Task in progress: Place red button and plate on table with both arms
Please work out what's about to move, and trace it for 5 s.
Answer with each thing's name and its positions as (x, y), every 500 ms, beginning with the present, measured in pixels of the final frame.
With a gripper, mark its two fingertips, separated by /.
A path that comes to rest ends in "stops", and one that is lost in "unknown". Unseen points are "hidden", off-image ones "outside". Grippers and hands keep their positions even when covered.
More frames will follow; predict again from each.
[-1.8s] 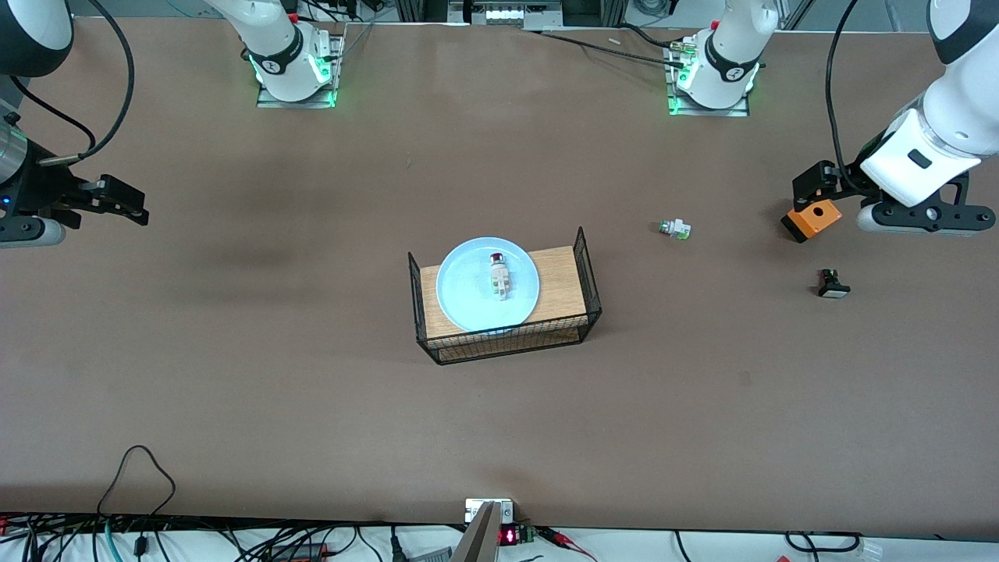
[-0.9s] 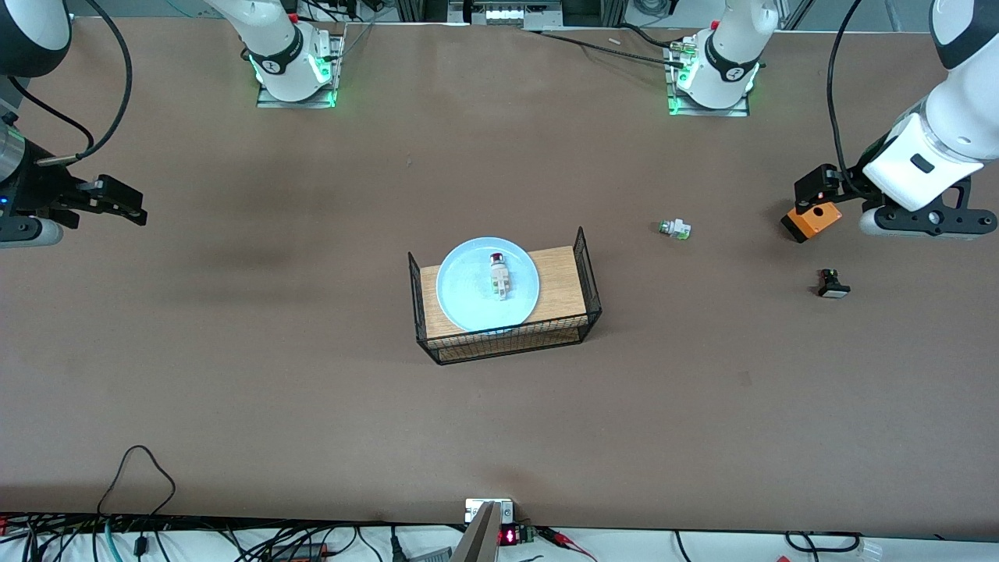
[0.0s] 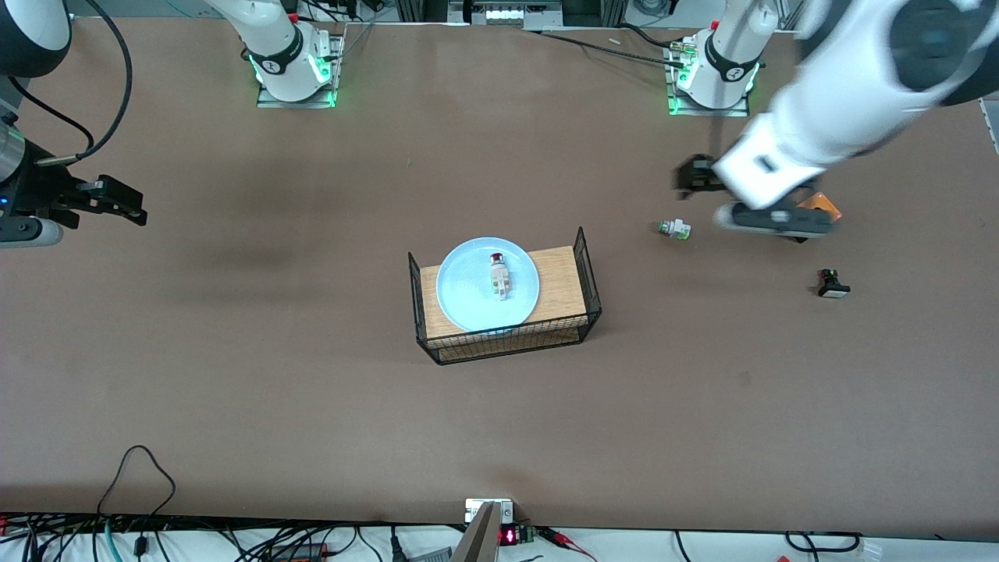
red push button with white body: (499, 276) (499, 276) (499, 276) (499, 276) hidden hidden hidden hidden (788, 297) (775, 311) (754, 312)
robot's left gripper: (684, 194)/(742, 199) (530, 228)/(584, 229) (481, 262)/(530, 260) (475, 275)/(522, 273) (480, 285)/(509, 285) (494, 278)/(511, 277) (526, 231)/(546, 229) (655, 256)/(677, 256) (765, 300)/(785, 303) (777, 317)/(794, 321) (740, 316)/(755, 319)
robot's right gripper: (79, 223)/(141, 220) (79, 223)/(141, 220) (79, 223)/(141, 220) (77, 223)/(140, 221) (76, 223)/(138, 221) (75, 223)/(138, 221) (112, 213)/(170, 222) (182, 202)/(232, 221) (239, 212)/(286, 229) (270, 210)/(313, 236) (332, 198)/(370, 234)

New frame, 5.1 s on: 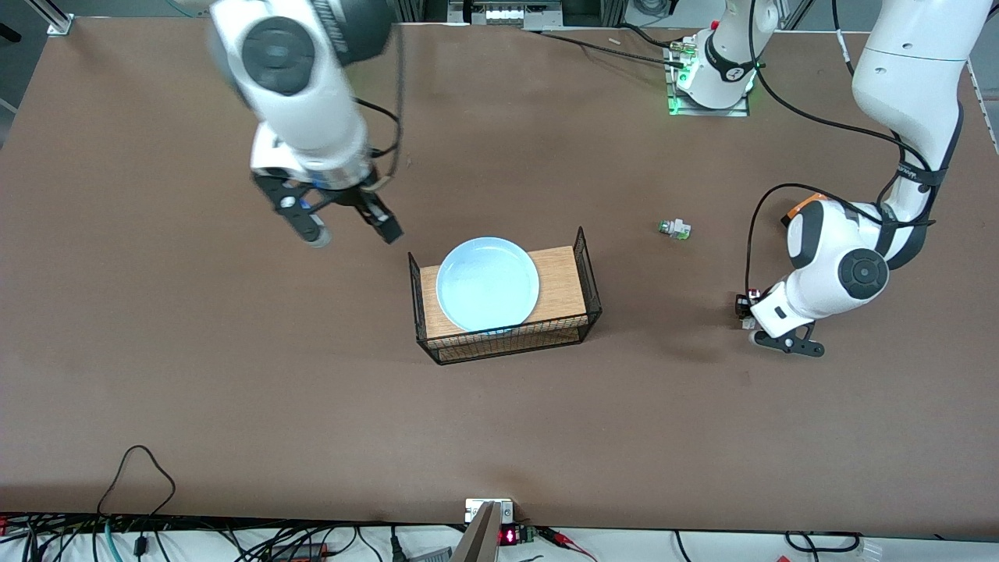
light blue plate: (487, 284) (487, 284) (487, 284) (487, 284) (487, 284) (486, 284) (486, 284) (485, 285) (485, 286) (484, 271) (426, 263)
robot's left gripper: (742, 316)/(757, 319) (741, 303)/(780, 312) (770, 264)/(825, 273) (805, 239)/(869, 246) (807, 226)/(872, 231) (802, 225)/(866, 230) (802, 224)/(866, 230) (801, 224)/(866, 229) (801, 223)/(866, 229) stops
robot's right gripper: (352, 197)/(387, 236) (391, 210)/(424, 248) (423, 223)/(450, 263) (436, 233)/(462, 270) (442, 233)/(467, 267) (446, 239)/(465, 264) (449, 246)/(461, 262) (453, 251)/(458, 258) (457, 253)/(458, 255) (459, 233)/(459, 234) (428, 206)/(429, 207)

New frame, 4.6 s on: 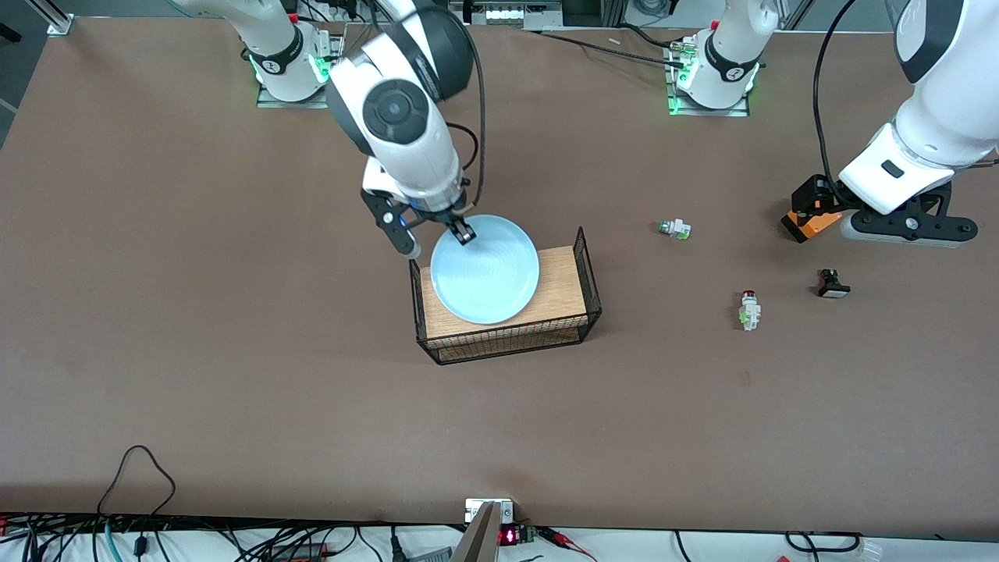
light blue plate: (484, 269) (413, 262) (343, 255) (272, 248) (265, 272) (259, 297) (253, 321) (256, 330) (262, 334) stops
robot's right gripper: (455, 227)/(456, 228) (420, 202)/(421, 203) (321, 190)/(322, 191) (212, 242)/(213, 242) (191, 280)/(193, 280) (201, 306)/(202, 306) (203, 325)/(204, 325) (210, 336)/(211, 336) (220, 345)/(221, 345) (220, 347)/(234, 345) (218, 347)/(260, 338)

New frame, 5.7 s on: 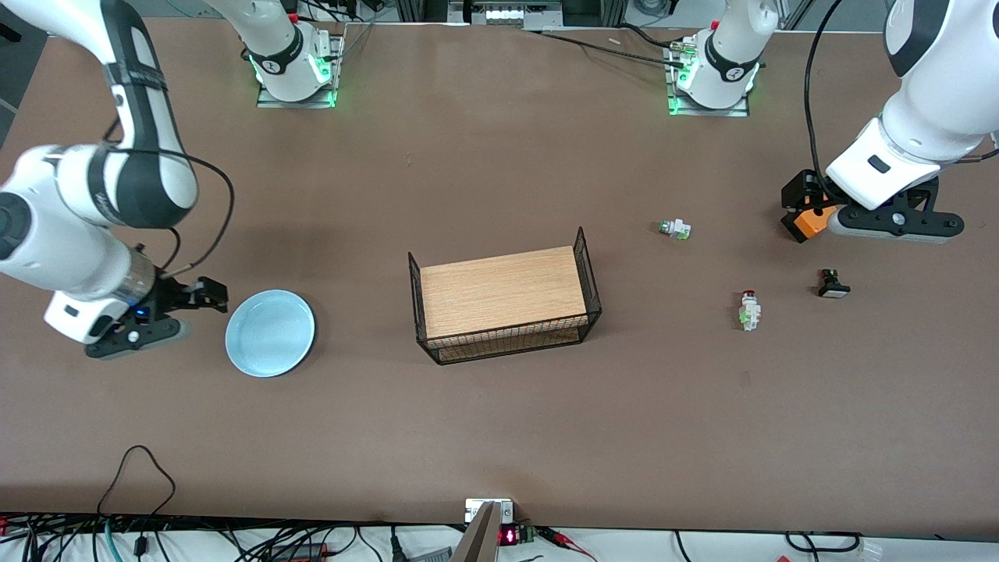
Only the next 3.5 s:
robot's right gripper: (171, 323)/(222, 309) (103, 281)/(164, 268) (72, 222)/(135, 216) (62, 181)/(126, 180) (64, 194)/(131, 193) (67, 190)/(133, 189) stops

